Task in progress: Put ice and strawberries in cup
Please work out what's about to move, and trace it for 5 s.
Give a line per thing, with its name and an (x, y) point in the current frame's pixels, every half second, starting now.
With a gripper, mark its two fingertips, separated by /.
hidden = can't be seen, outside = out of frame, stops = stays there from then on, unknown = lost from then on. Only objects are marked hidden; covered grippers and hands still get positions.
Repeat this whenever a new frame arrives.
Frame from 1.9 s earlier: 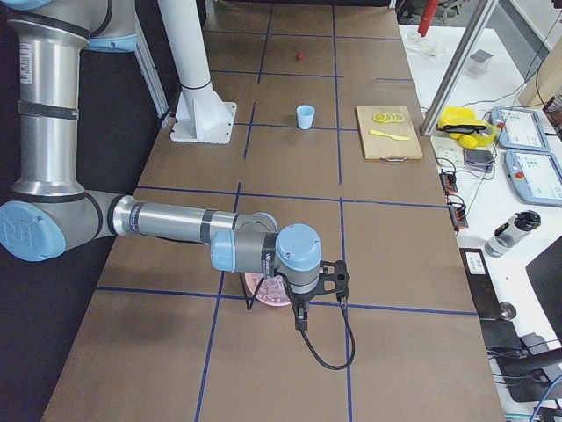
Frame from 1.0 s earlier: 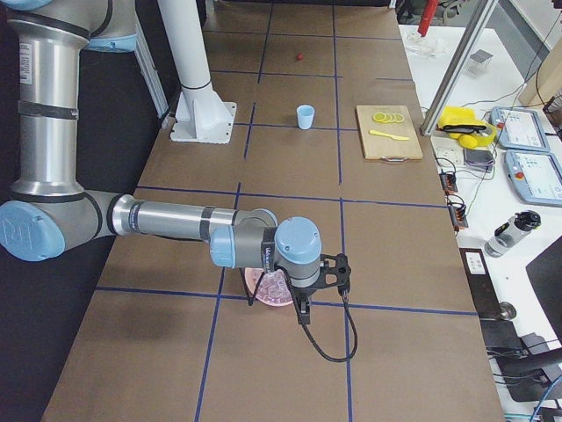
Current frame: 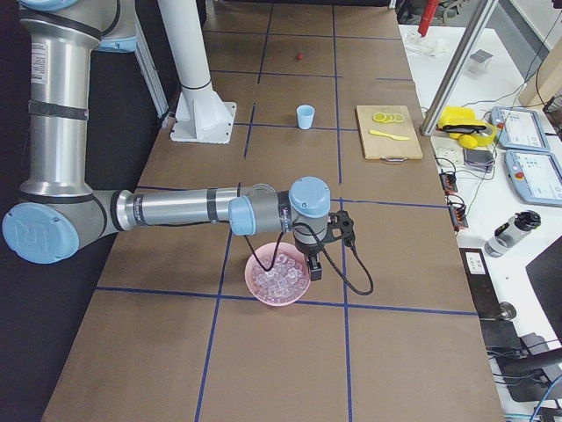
clear ice cube: (298, 280) (298, 280) (298, 280) (298, 280) (298, 280) (298, 280) (298, 279) (297, 278) (296, 277) (298, 271) (311, 239)
robot's right gripper: (306, 246)/(313, 275) (299, 244)/(308, 271) (292, 250)/(303, 274) (289, 259)/(299, 280) (288, 262)/(296, 279) (286, 264)/(294, 279) (286, 266)/(293, 281) (286, 266)/(292, 280) (286, 267)/(292, 279) (288, 270)/(290, 275) (294, 259)/(296, 265)

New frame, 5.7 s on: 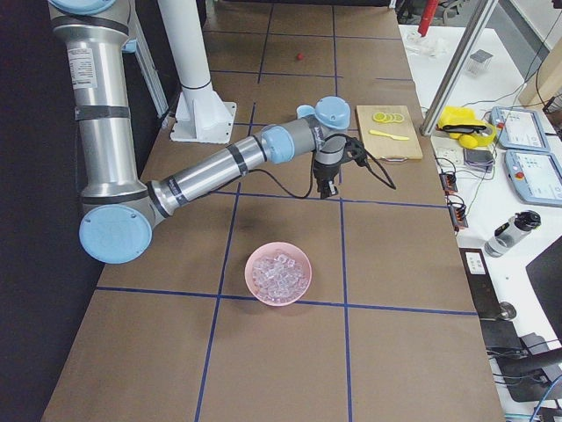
clear ice cube: (328, 195) (317, 154) (305, 112) (302, 104) (302, 105) hidden hidden hidden hidden hidden hidden
robot's right gripper: (321, 191)/(323, 197) (316, 130)/(317, 134) (302, 105)/(302, 108) (301, 101)/(301, 104) (301, 102)/(301, 105) (301, 100)/(302, 107) (302, 92)/(302, 106) (305, 93)/(305, 107) (305, 109)/(309, 123) (297, 142)/(305, 159) (285, 187)/(295, 209)

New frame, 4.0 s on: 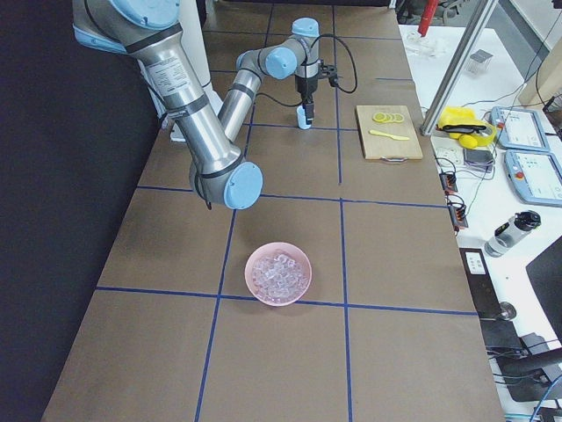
robot's right gripper: (305, 109)/(309, 124) (297, 143)/(305, 160) (285, 188)/(295, 210) (277, 223)/(289, 247) (275, 244)/(284, 263) (273, 258)/(280, 270) (274, 262)/(279, 270) (275, 262)/(281, 272) (272, 264)/(278, 274) stops

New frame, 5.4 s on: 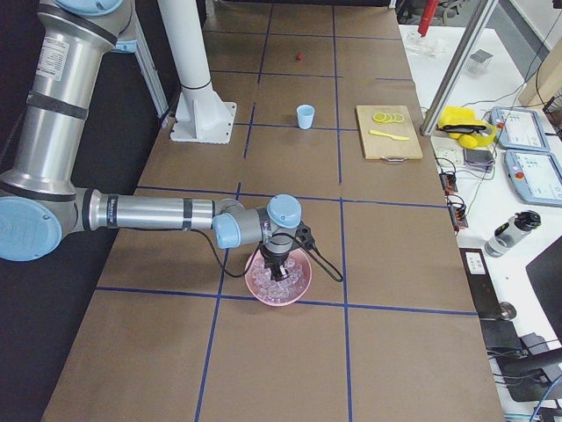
clear ice cube: (276, 282) (276, 282) (276, 282) (276, 282) (276, 282) (276, 280) (277, 271) (279, 262) (294, 227) (311, 177) (313, 139)
robot's right gripper: (268, 267)/(273, 278) (266, 269)/(272, 280) (265, 270)/(271, 281) (264, 269)/(270, 280) (263, 270)/(269, 280) (262, 270)/(268, 281) (265, 270)/(268, 276) (267, 261)/(270, 266) (282, 220)/(286, 225) (309, 164)/(311, 169) (309, 119)/(310, 123)

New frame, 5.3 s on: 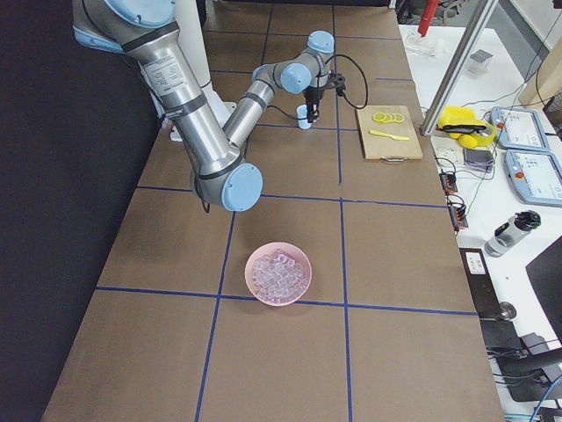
clear ice cube: (313, 120) (310, 104) (309, 104) (307, 106) (306, 106) hidden hidden hidden hidden hidden hidden
robot's right gripper: (309, 108)/(310, 111) (306, 102)/(306, 105) (305, 103)/(305, 106) (304, 104)/(305, 107) (304, 104)/(305, 109) (304, 98)/(306, 110) (306, 96)/(308, 108) (306, 105)/(308, 118) (303, 133)/(309, 148) (296, 175)/(308, 190) (288, 210)/(301, 228)

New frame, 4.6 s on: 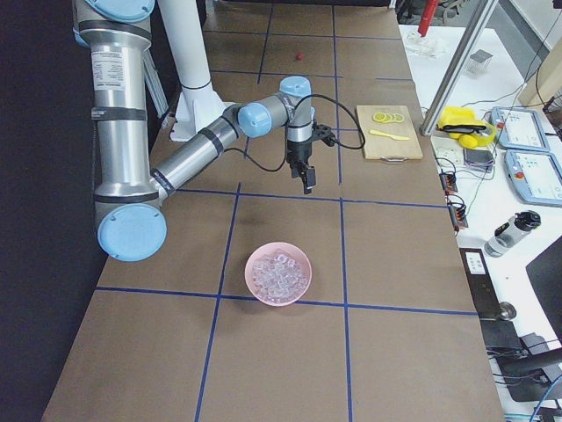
robot's right gripper: (295, 180)/(307, 195) (287, 215)/(301, 233) (283, 246)/(296, 266) (281, 259)/(293, 278) (276, 267)/(287, 284) (275, 272)/(284, 286) (276, 274)/(284, 288) (274, 277)/(282, 290) (275, 278)/(283, 289) stops

